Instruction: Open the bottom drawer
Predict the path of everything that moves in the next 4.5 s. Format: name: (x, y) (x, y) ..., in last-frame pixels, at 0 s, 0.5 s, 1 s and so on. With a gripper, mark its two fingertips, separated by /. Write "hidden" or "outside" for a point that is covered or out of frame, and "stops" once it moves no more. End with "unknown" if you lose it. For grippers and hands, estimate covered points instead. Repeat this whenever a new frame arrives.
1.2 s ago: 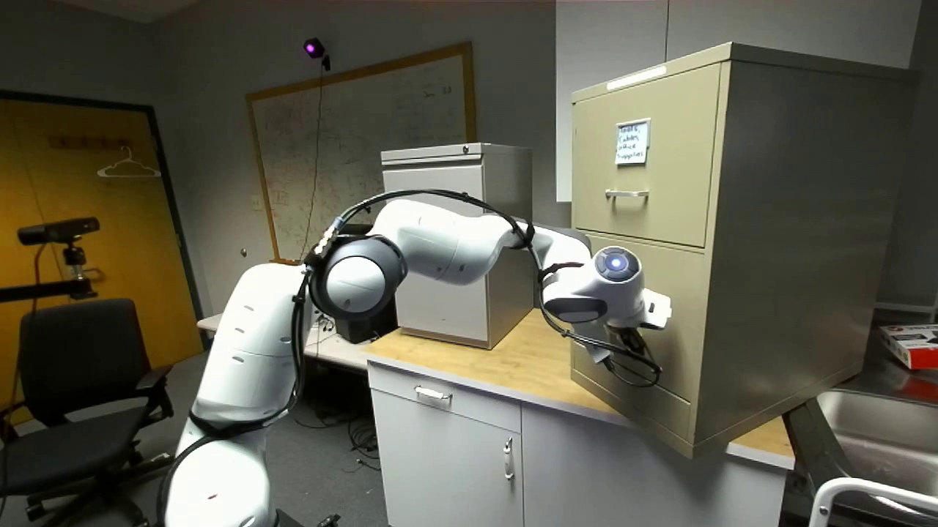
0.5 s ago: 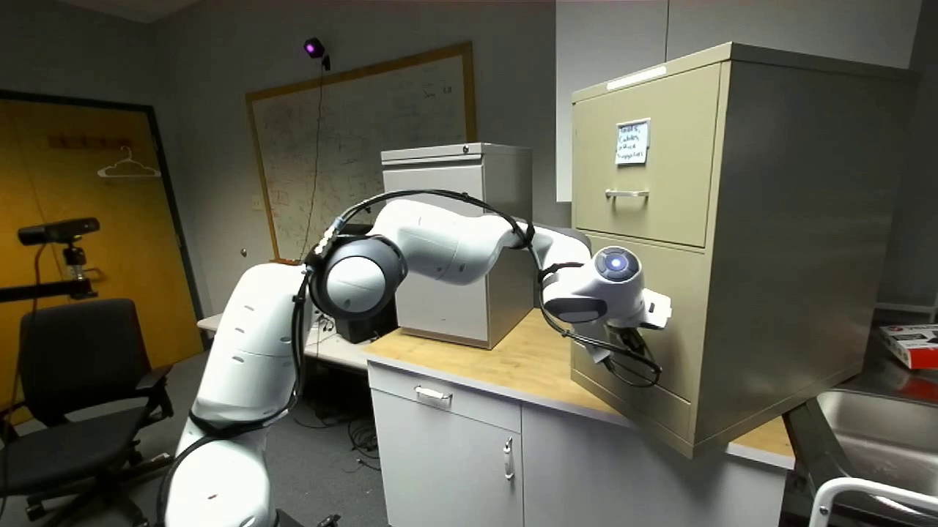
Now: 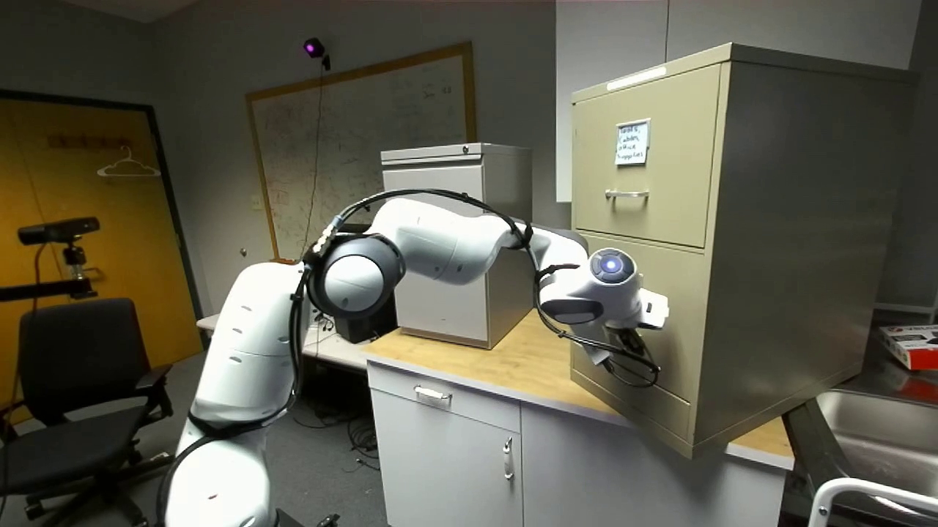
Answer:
beige filing cabinet drawer: (636, 312) (636, 312) (636, 312) (636, 312) (633, 313) (623, 318) (614, 323) (599, 329) (585, 335) (579, 338)
gripper: (622, 340)/(622, 340) (623, 340)/(622, 339) (626, 343)/(621, 336) (624, 340)/(623, 339) (622, 339)/(622, 339) (607, 343)/(607, 342) (582, 350)/(582, 349) (551, 357)/(550, 357) (524, 364)/(524, 363) (506, 369)/(505, 368)

